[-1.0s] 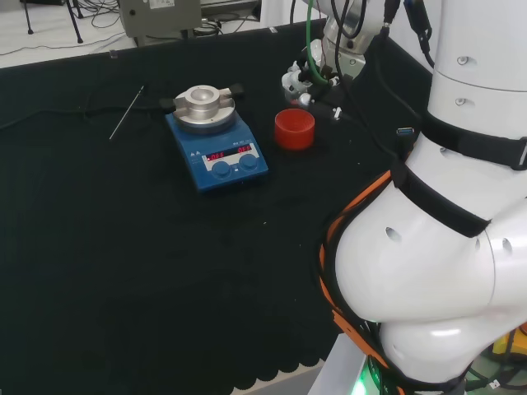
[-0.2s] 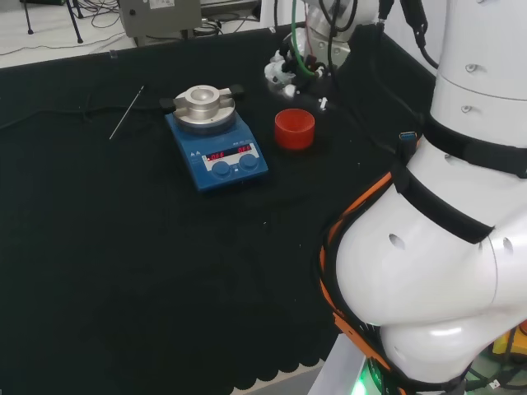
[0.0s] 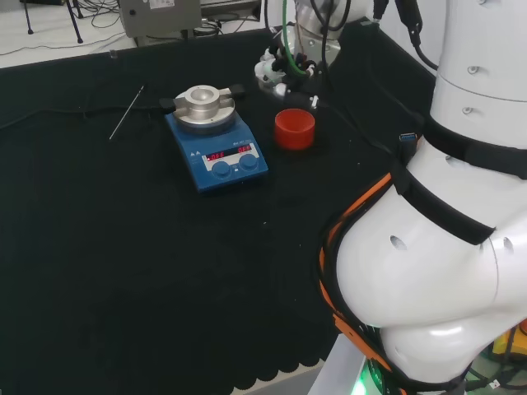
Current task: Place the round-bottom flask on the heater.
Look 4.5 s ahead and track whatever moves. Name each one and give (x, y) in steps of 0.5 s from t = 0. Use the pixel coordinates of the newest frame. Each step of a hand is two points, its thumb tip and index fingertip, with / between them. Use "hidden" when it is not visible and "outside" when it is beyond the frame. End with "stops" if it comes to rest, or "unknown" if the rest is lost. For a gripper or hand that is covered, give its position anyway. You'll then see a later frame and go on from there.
clear round-bottom glass flask: (268, 83) (244, 80) (223, 78) (207, 80) (202, 87) (201, 90) stops
five-fingered robot hand: (278, 89)/(264, 78) (254, 86)/(240, 76) (234, 83)/(219, 73) (217, 84)/(202, 75) (212, 91)/(198, 82) (211, 94)/(196, 85) (210, 96)/(196, 87) (211, 96)/(194, 88) (214, 92)/(189, 86) (217, 89)/(192, 83)

